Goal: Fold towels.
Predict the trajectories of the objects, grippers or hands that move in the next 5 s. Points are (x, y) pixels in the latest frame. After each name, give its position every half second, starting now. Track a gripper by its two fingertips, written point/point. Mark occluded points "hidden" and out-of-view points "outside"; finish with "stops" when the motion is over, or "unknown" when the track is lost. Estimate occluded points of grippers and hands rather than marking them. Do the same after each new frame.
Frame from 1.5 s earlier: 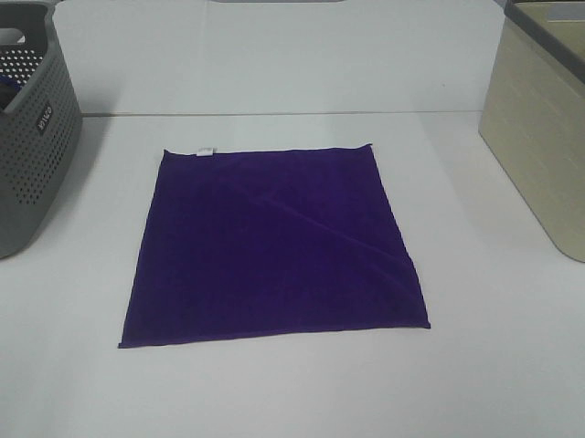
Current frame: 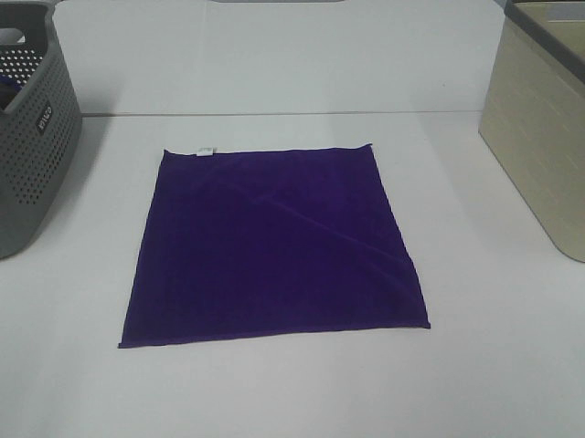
left gripper: outside outside outside outside outside outside (47, 251)/(0, 278) (70, 269)/(18, 295) (97, 291)/(39, 314) (120, 305)/(58, 328) (127, 297)/(68, 325)
right gripper: outside outside outside outside outside outside (489, 201)/(563, 222) (473, 218)/(541, 240) (454, 237)/(515, 261) (439, 252)/(494, 276) (434, 249)/(489, 276)

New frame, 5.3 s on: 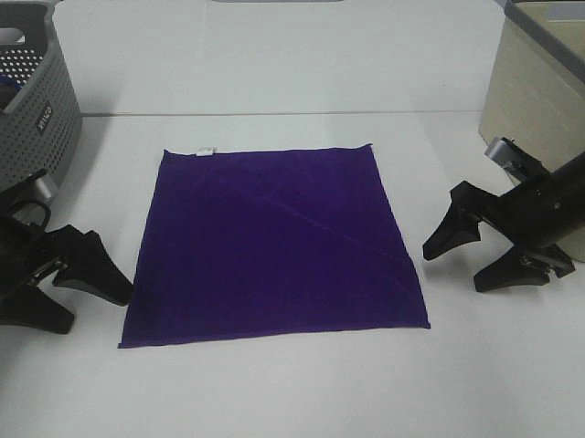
purple towel: (271, 246) (271, 246) (272, 245) (274, 244) (276, 243) (274, 245) (273, 237) (281, 217) (287, 201) (286, 201) (283, 206)
left gripper: (129, 297)/(70, 326) (130, 297)/(71, 327) (175, 301)/(111, 324) (220, 305)/(152, 321) (209, 317)/(187, 322) (185, 330)/(177, 332) (159, 304)/(151, 307) (172, 227)/(166, 230) (198, 185)/(191, 186) (202, 180)/(195, 180) (197, 185)/(183, 181)
right gripper: (426, 254)/(477, 285) (421, 256)/(469, 286) (388, 273)/(436, 300) (356, 292)/(403, 314) (372, 312)/(388, 320) (386, 315)/(393, 319) (398, 280)/(405, 284) (383, 202)/(390, 206) (377, 163)/(383, 166) (374, 161)/(380, 164) (368, 168)/(381, 172)

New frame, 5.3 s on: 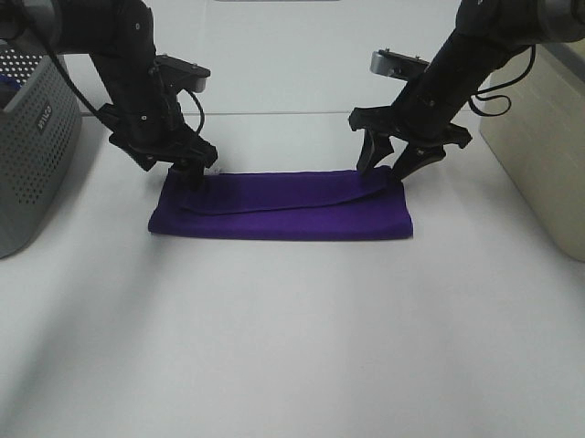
purple towel: (282, 206) (282, 206) (282, 206) (289, 206) (296, 206) (300, 205) (258, 208) (268, 213) (285, 217) (292, 213) (293, 209)
left gripper: (194, 187)/(147, 169) (178, 176)/(124, 162) (173, 186)/(122, 196) (193, 194)/(155, 201) (213, 201)/(188, 205) (228, 207)/(216, 208) (177, 191)/(170, 192) (214, 194)/(208, 195) (267, 197)/(261, 198) (327, 189)/(287, 185) (300, 169)/(252, 165)
right gripper: (361, 171)/(397, 177) (376, 144)/(434, 149) (394, 138)/(456, 143) (394, 137)/(456, 143) (394, 137)/(456, 143) (394, 137)/(456, 143) (392, 135)/(455, 143) (396, 107)/(461, 116) (404, 75)/(472, 87) (410, 43)/(479, 58) (410, 42)/(480, 56)

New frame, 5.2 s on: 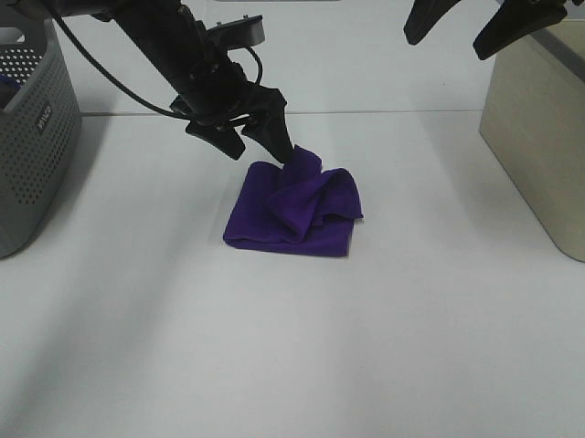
left gripper: (287, 161)/(237, 157) (307, 179)/(256, 180) (333, 194)/(283, 201) (401, 187)/(355, 197) (350, 145)/(303, 145) (259, 99)/(206, 85) outside outside outside outside outside
right gripper: (410, 42)/(480, 57) (410, 42)/(480, 57) (410, 42)/(480, 57) (410, 41)/(479, 56) (426, 22)/(496, 35) (457, 0)/(524, 6) outside outside outside outside outside

